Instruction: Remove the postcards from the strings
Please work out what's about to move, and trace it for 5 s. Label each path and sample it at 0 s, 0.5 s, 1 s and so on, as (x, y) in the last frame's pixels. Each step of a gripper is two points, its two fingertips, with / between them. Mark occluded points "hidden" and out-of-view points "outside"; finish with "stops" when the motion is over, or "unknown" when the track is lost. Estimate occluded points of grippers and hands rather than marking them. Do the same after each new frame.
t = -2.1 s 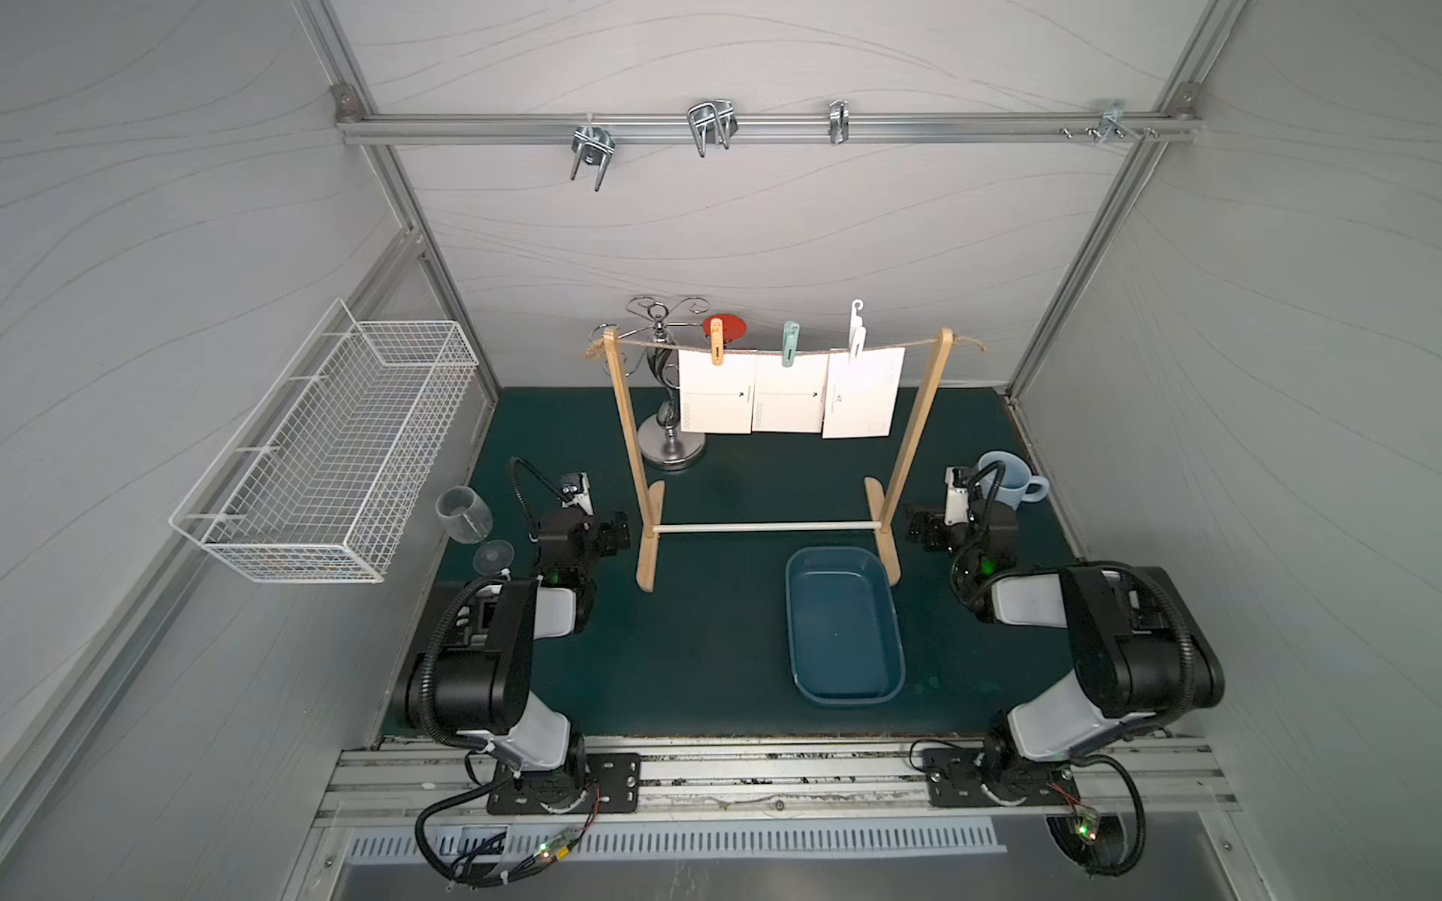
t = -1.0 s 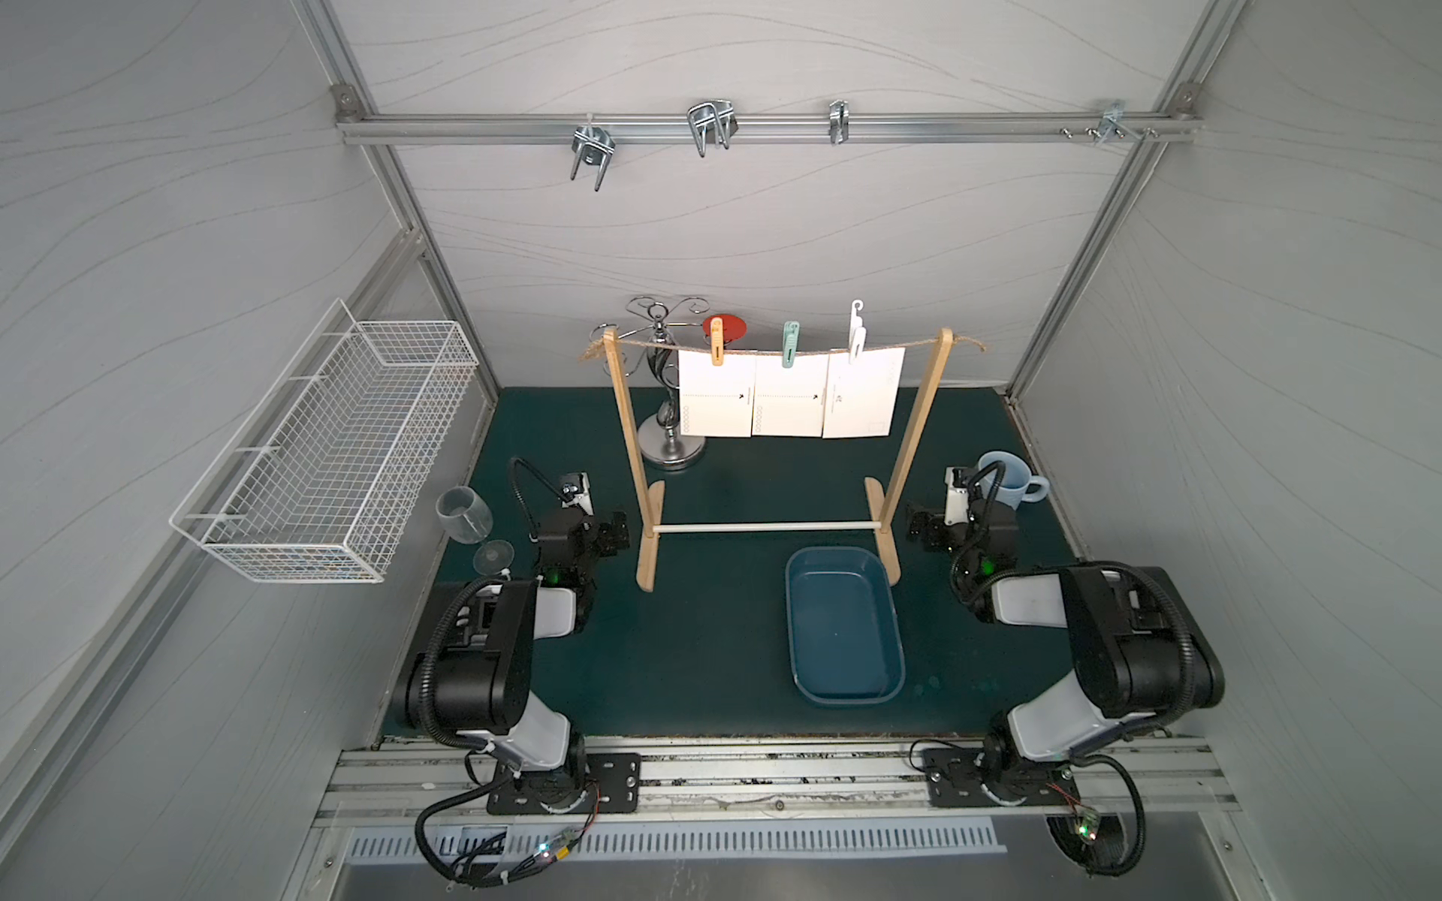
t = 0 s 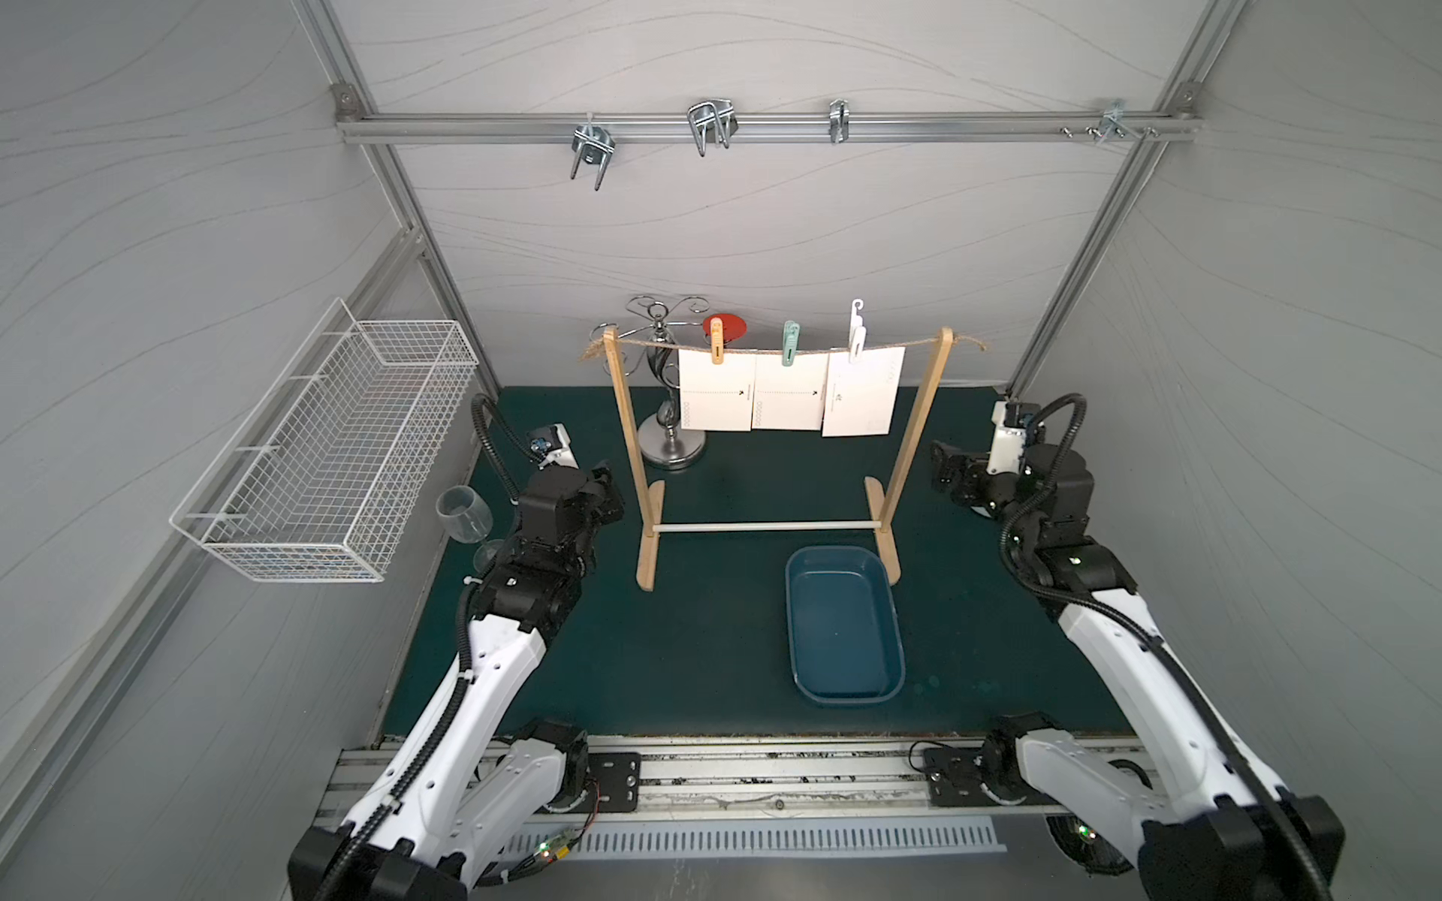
left gripper: (620, 509)/(608, 473) (712, 530)/(715, 491) (791, 514)/(807, 479) (829, 475)/(849, 445) (842, 448)/(860, 421) (847, 440)/(865, 413) (860, 431)/(872, 414) (863, 419)/(869, 408) stops
right gripper: (933, 475)/(937, 444) (963, 425)/(989, 406) (957, 363)/(1021, 349) (918, 335)/(974, 318) (906, 321)/(961, 299) (910, 322)/(964, 297) (908, 328)/(964, 304) (899, 323)/(950, 295) (880, 313)/(925, 284) (870, 316)/(914, 282) (857, 323)/(898, 285)

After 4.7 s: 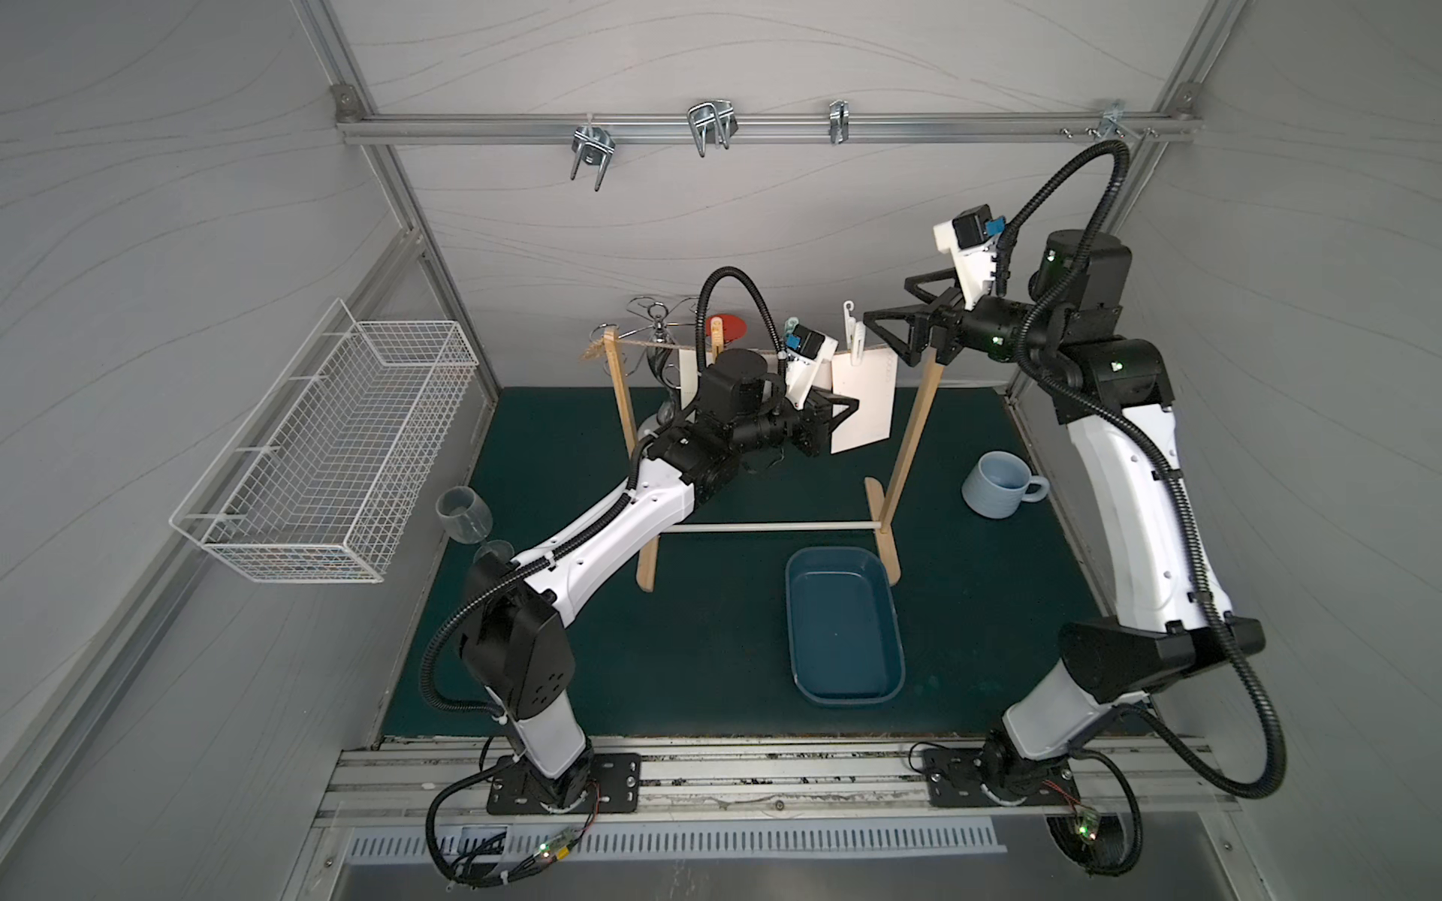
right gripper: (863, 318)/(906, 282) (852, 328)/(891, 289) (840, 338)/(877, 296) (831, 342)/(870, 300) (827, 349)/(862, 310) (822, 356)/(854, 320) stops

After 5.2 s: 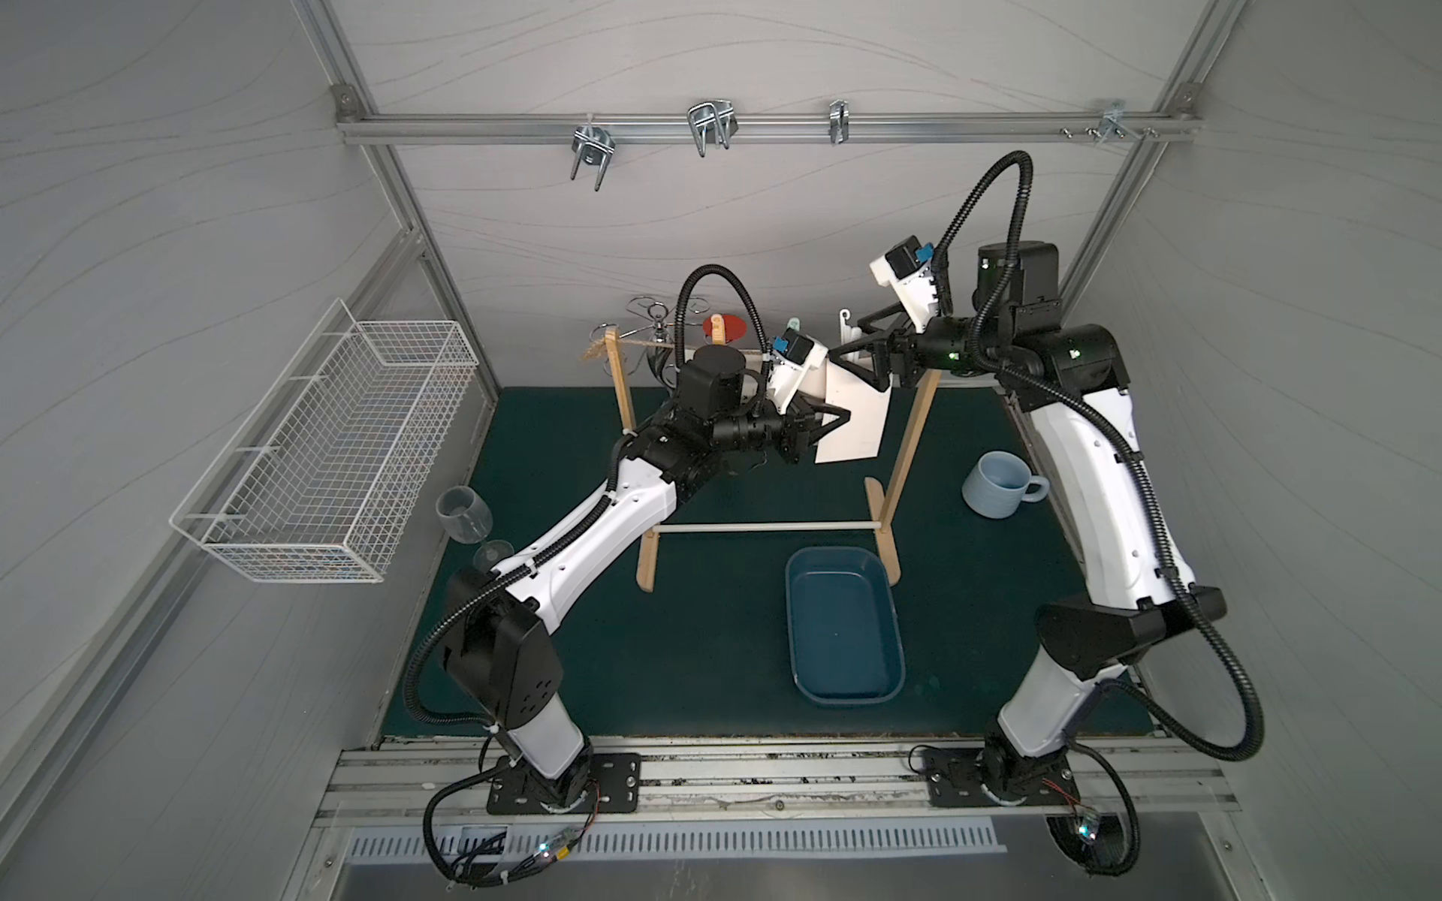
white postcard: (854, 412) (853, 413) (852, 414) (853, 414) (854, 415) (854, 417) (854, 419) (856, 421) (853, 428) (852, 435) (840, 440)
white clothespin: (849, 340) (849, 342) (849, 345) (852, 345) (854, 345) (856, 347) (857, 349) (860, 346) (867, 333) (872, 322) (887, 330)
left gripper: (849, 417)/(852, 412) (848, 420)/(851, 414) (847, 423)/(849, 417) (848, 423)/(851, 418) (849, 423)/(852, 419) (849, 424)/(852, 420) (850, 428)/(852, 423) (851, 429)/(853, 425) (848, 436)/(850, 432) (845, 441)/(847, 437) (833, 449)/(835, 444)
right gripper: (827, 354)/(856, 324) (826, 353)/(853, 325) (825, 351)/(849, 327) (833, 350)/(853, 328) (841, 350)/(857, 329) (846, 351)/(859, 332) (849, 349)/(861, 334) (851, 344)/(863, 332) (860, 327)/(872, 317) (868, 313)/(879, 304) (881, 321)/(892, 312)

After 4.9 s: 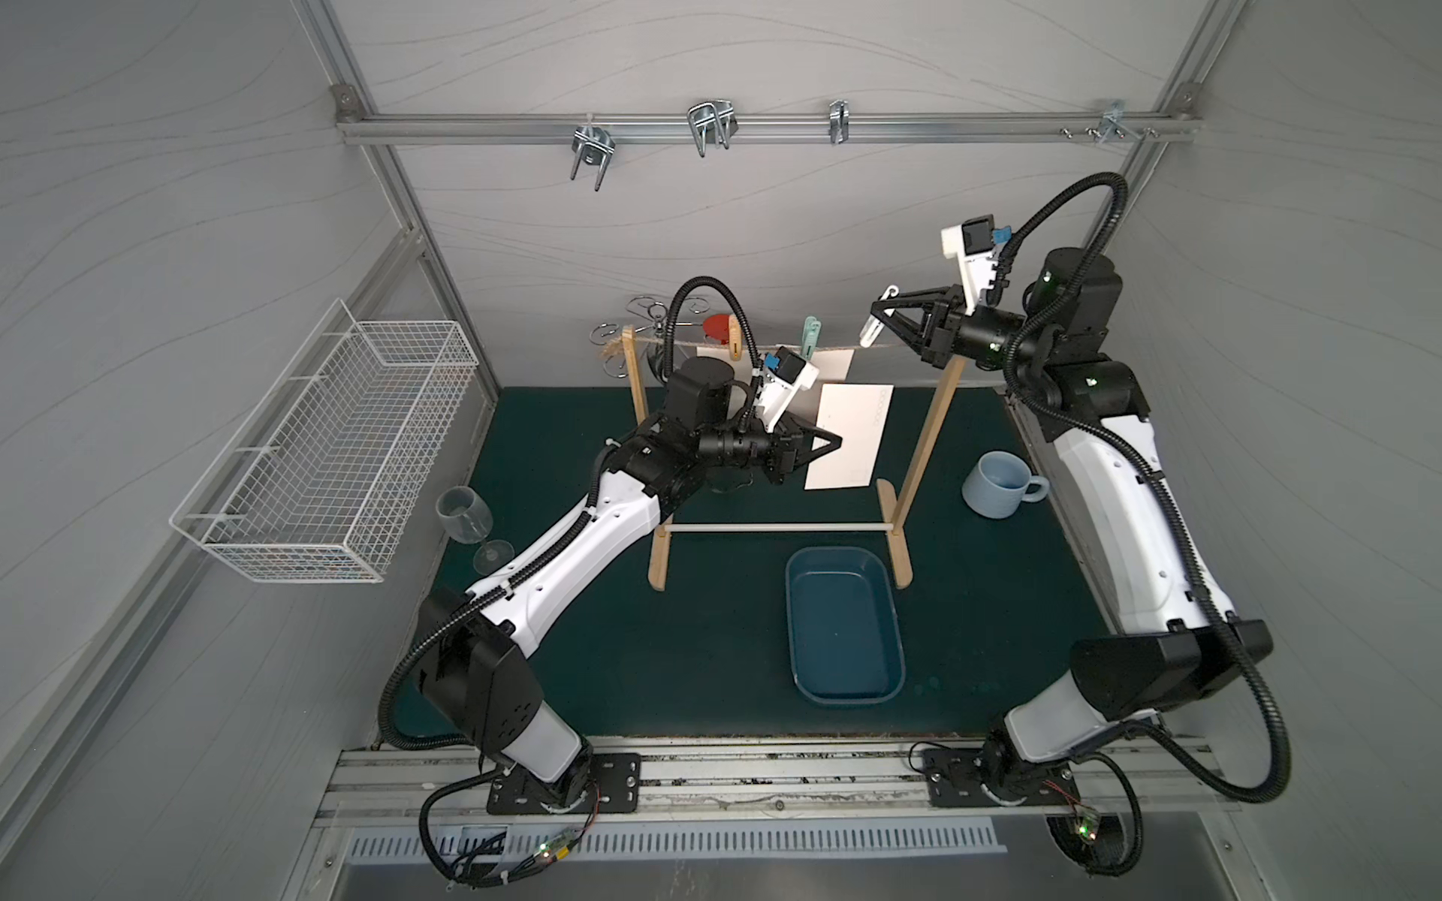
white postcard: (847, 435) (809, 460) (769, 533) (737, 597) (725, 630) (729, 634) stops
white clothespin: (879, 318) (919, 378) (887, 499) (861, 593) (850, 624) stops
left gripper: (840, 444)/(843, 439) (802, 471)/(804, 464) (764, 540)/(766, 533) (733, 601)/(735, 594) (719, 620)/(723, 609) (714, 592)/(721, 572) (709, 565)/(719, 535) (736, 501)/(748, 470) (768, 449)/(783, 422) (778, 427)/(792, 405) (772, 421)/(786, 399)
right gripper: (872, 309)/(883, 300) (915, 369)/(926, 360) (882, 490)/(892, 481) (857, 585)/(865, 575) (848, 603)/(856, 591) (849, 569)/(861, 554) (851, 534)/(866, 517) (852, 469)/(873, 447) (860, 425)/(882, 400) stops

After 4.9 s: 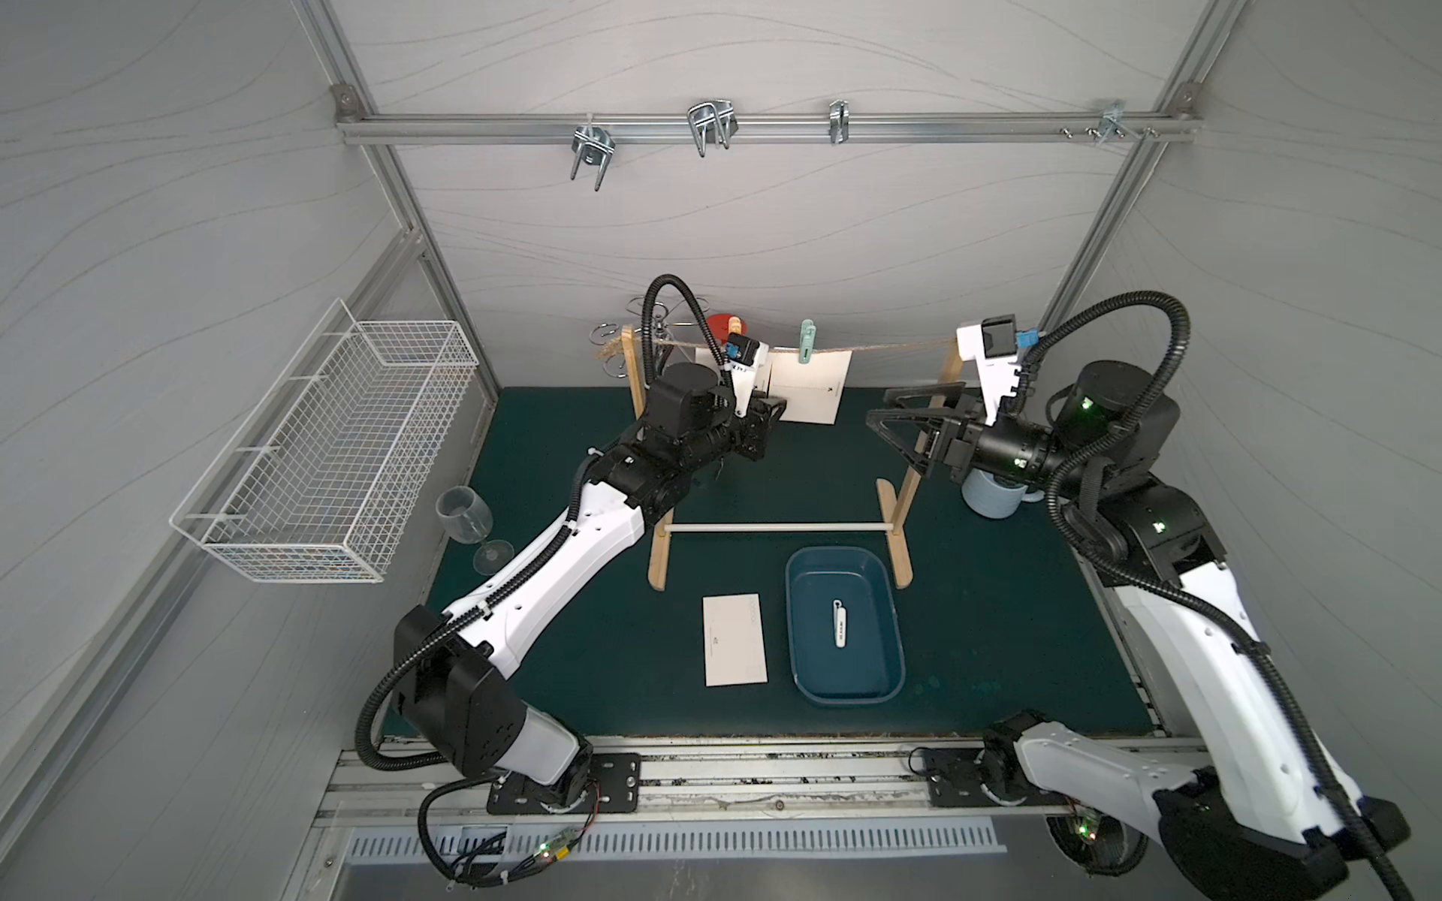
left gripper: (773, 423)/(786, 401) (771, 412)/(784, 390) (773, 405)/(789, 383) (750, 444)/(768, 417) (696, 441)/(707, 410) (701, 429)/(714, 401) (708, 417)/(721, 394) (720, 406)/(728, 394) stops
right gripper: (865, 417)/(886, 392) (865, 417)/(886, 392) (865, 417)/(883, 392) (863, 419)/(879, 392) (840, 421)/(856, 394) (838, 405)/(854, 374) (828, 376)/(843, 342) (792, 309)/(803, 276) (753, 311)/(766, 282) (721, 348)/(744, 317) (718, 352)/(748, 323)

